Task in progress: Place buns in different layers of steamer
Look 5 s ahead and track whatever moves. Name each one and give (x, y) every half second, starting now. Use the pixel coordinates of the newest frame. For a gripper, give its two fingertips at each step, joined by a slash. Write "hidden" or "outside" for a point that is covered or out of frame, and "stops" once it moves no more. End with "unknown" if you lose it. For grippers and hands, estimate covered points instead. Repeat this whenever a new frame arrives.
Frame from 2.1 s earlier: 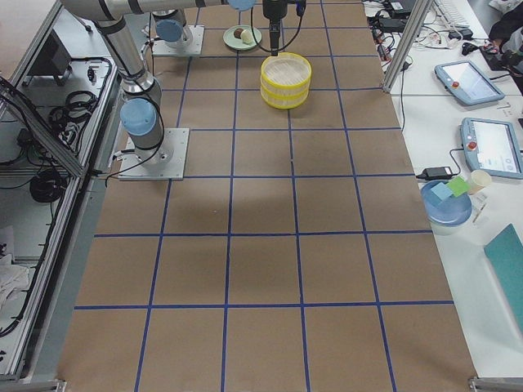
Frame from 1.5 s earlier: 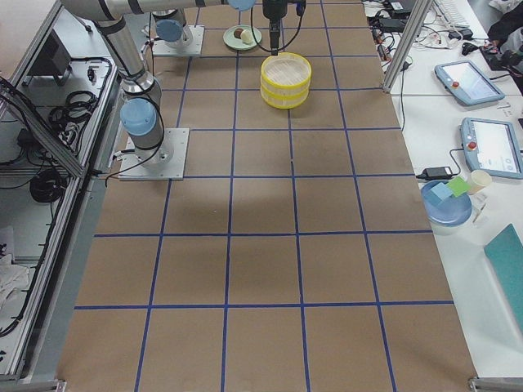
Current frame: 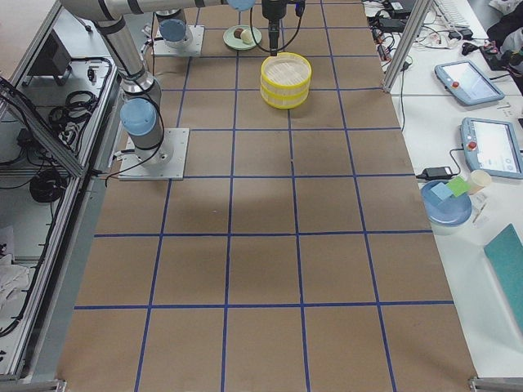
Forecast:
yellow steamer layer: (286, 75) (286, 75) (286, 75) (286, 75) (286, 75) (286, 75) (284, 70) (282, 65) (279, 57) (274, 46) (273, 46)
robot's left gripper: outside outside/(264, 2) (259, 8)/(258, 17) (254, 20)/(253, 29) (255, 28)/(253, 37) (252, 32)/(251, 41) (250, 34)/(247, 43) (248, 36)/(246, 44) (249, 38)/(248, 42) (253, 36)/(253, 37) (263, 21)/(263, 22)
robot's right gripper: (275, 42)/(274, 57) (275, 42)/(274, 57) (278, 46)/(277, 61) (291, 63)/(291, 77) (291, 79)/(291, 91) (289, 87)/(289, 97) (288, 89)/(288, 95) (285, 87)/(285, 88) (278, 70)/(278, 71) (271, 62)/(270, 63) (269, 62)/(268, 63)

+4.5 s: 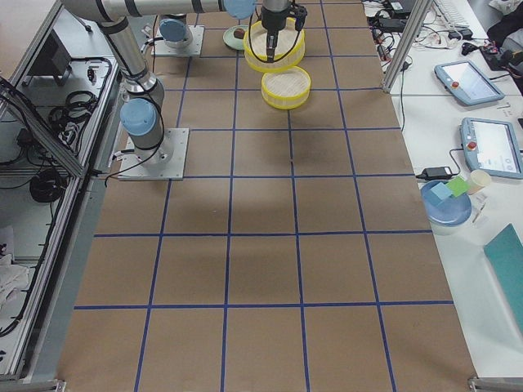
yellow steamer layer: (275, 46) (273, 46) (271, 47) (271, 47) (265, 49) (258, 52) (265, 56) (274, 60) (282, 64) (285, 68) (288, 72)
robot's left gripper: (253, 36)/(253, 37) (263, 22)/(262, 22) (280, 24)/(280, 25) (292, 36)/(293, 36) (299, 51)/(299, 51) (297, 65)/(297, 65) (294, 67)/(297, 67) (299, 50)/(304, 53) (292, 20)/(294, 27) (278, 1)/(278, 11) (261, 12)/(259, 19)
robot's right gripper: (271, 62)/(270, 63) (269, 62)/(268, 63) (268, 62)/(268, 63) (268, 62)/(268, 63) (266, 63)/(266, 64) (255, 67)/(255, 68) (254, 69)/(254, 70) (261, 71)/(261, 72) (281, 79)/(281, 80) (289, 83)/(289, 84) (290, 86)/(290, 87)

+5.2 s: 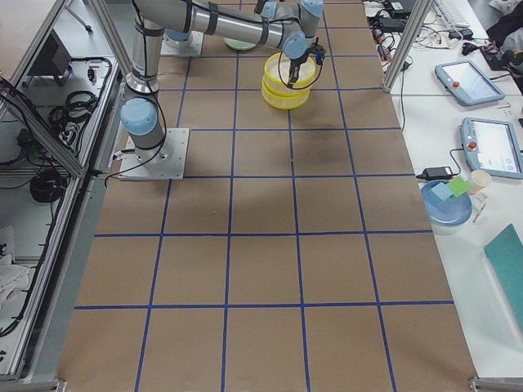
robot's left gripper: (255, 17)/(254, 23) (248, 19)/(246, 26) (246, 25)/(244, 32) (245, 29)/(243, 36) (243, 32)/(241, 39) (242, 34)/(241, 39) (241, 33)/(240, 39) (240, 34)/(240, 35) (251, 28)/(251, 29) (265, 19)/(265, 19) (277, 20)/(277, 20)
robot's right gripper: (289, 88)/(289, 89) (288, 89)/(288, 90) (287, 90)/(287, 91) (287, 89)/(287, 90) (287, 86)/(287, 87) (288, 88)/(288, 89) (288, 89)/(288, 90) (287, 90)/(287, 91) (285, 90)/(285, 91) (287, 77)/(287, 85) (285, 43)/(285, 57)

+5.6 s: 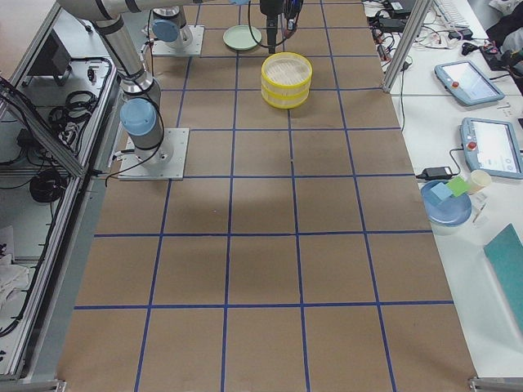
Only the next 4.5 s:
brown bun: (290, 25) (287, 37) (283, 48) (280, 60) stops
robot's left gripper: (289, 33)/(290, 33) (293, 47)/(294, 47) (291, 47)/(295, 47) (289, 45)/(296, 44) (290, 31)/(295, 35) outside/(291, 5) outside outside outside outside

